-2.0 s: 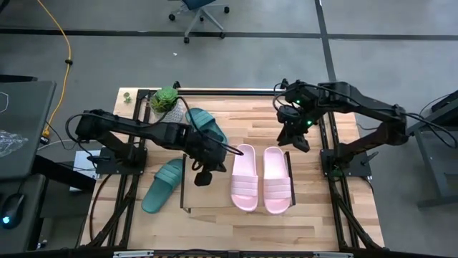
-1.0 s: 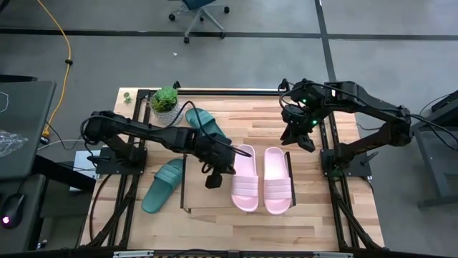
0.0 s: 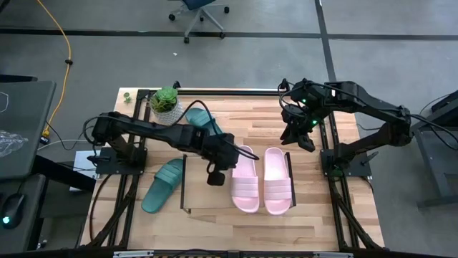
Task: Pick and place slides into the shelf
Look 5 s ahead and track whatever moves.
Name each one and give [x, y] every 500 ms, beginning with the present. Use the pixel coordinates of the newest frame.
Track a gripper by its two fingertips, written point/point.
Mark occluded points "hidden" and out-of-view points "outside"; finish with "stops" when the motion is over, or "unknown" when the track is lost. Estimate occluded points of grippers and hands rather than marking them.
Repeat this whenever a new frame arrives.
pink slide: [245, 179] [245, 179] [250, 179] [250, 179] [250, 179] [251, 179] [251, 180] [252, 180] [252, 180] [253, 180] [256, 182]
robot's left gripper: [235, 168]/[235, 168] [228, 178]/[228, 178] [237, 182]/[237, 182] [232, 181]/[232, 181] [234, 174]/[234, 174] [236, 165]/[236, 165] [241, 167]/[241, 167] [236, 167]/[236, 167] [239, 173]/[239, 173] stops

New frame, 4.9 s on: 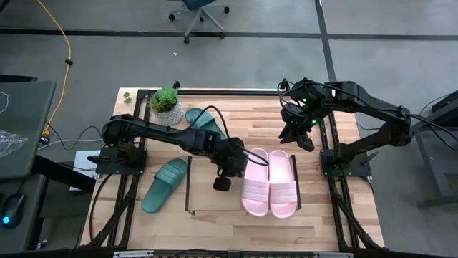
robot's left gripper: [242, 177]/[242, 177] [238, 164]/[238, 164] [209, 144]/[209, 144] [173, 159]/[173, 159] [167, 177]/[167, 177] [169, 189]/[169, 189] [157, 196]/[157, 196] [162, 189]/[162, 189] [163, 190]/[163, 191] [162, 184]/[161, 189] [163, 181]/[162, 186]
robot's right gripper: [280, 143]/[279, 139] [279, 141]/[278, 137] [277, 128]/[277, 124] [276, 126]/[276, 123] [276, 127]/[275, 123] [269, 122]/[268, 118] [263, 122]/[263, 118] [264, 117]/[265, 114] stops

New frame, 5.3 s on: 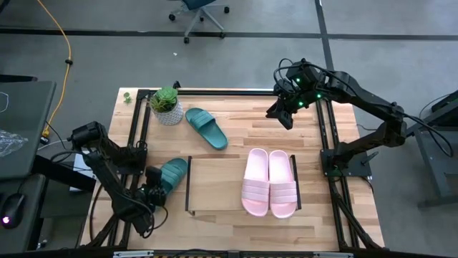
teal slide: [163, 186] [164, 185] [163, 182] [163, 185] [165, 186] [166, 184] [165, 176] [162, 180] [161, 182] [164, 183] [166, 186]
robot's left gripper: [164, 180]/[163, 185] [165, 180]/[165, 182] [161, 176]/[161, 176] [161, 180]/[161, 180] [166, 182]/[166, 182] [165, 175]/[165, 175] [162, 167]/[162, 167] [156, 175]/[156, 175] [155, 176]/[155, 176] [158, 176]/[158, 176] [161, 181]/[161, 181]

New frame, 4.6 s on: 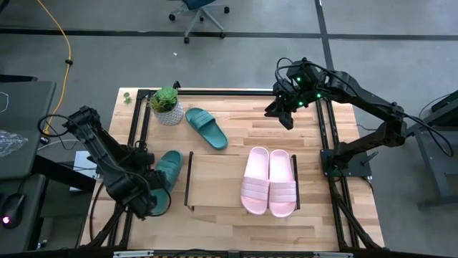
teal slide: [165, 183] [167, 186] [167, 187] [167, 188] [167, 188] [165, 186] [162, 183] [161, 184] [160, 187] [160, 177] [176, 160]
robot's left gripper: [159, 177]/[159, 177] [160, 181]/[160, 181] [160, 182]/[160, 184] [166, 181]/[166, 187] [166, 179]/[166, 184] [163, 176]/[163, 178] [159, 174]/[159, 175] [161, 173]/[161, 173] [159, 175]/[159, 175] [160, 162]/[160, 162] [173, 141]/[173, 141]

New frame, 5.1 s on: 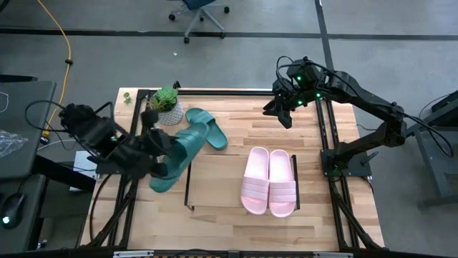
teal slide: [180, 157] [210, 166] [219, 175] [221, 179] [221, 181] [221, 180] [221, 178] [220, 176] [217, 174] [213, 172] [208, 176]
robot's left gripper: [179, 139]/[179, 139] [211, 148]/[211, 148] [219, 158]/[219, 158] [221, 168]/[221, 168] [221, 169]/[221, 169] [221, 165]/[221, 165] [221, 165]/[221, 165] [220, 161]/[220, 161] [216, 160]/[216, 160] [211, 158]/[211, 158] [206, 163]/[206, 163]
robot's right gripper: [263, 113]/[263, 110] [268, 122]/[268, 119] [270, 126]/[269, 122] stops

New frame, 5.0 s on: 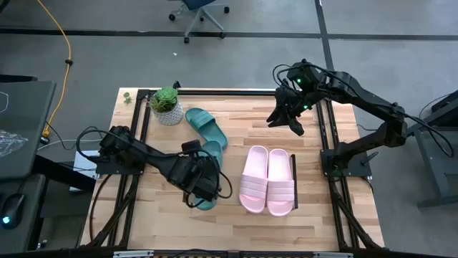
robot's left gripper: [206, 163]/[206, 163] [206, 162]/[206, 162] [206, 162]/[206, 162] [205, 164]/[205, 164] [206, 165]/[206, 165] [206, 164]/[206, 164] [206, 164]/[206, 164] [205, 164]/[205, 164] [205, 165]/[205, 165] [204, 166]/[204, 169] [201, 168]/[201, 175]

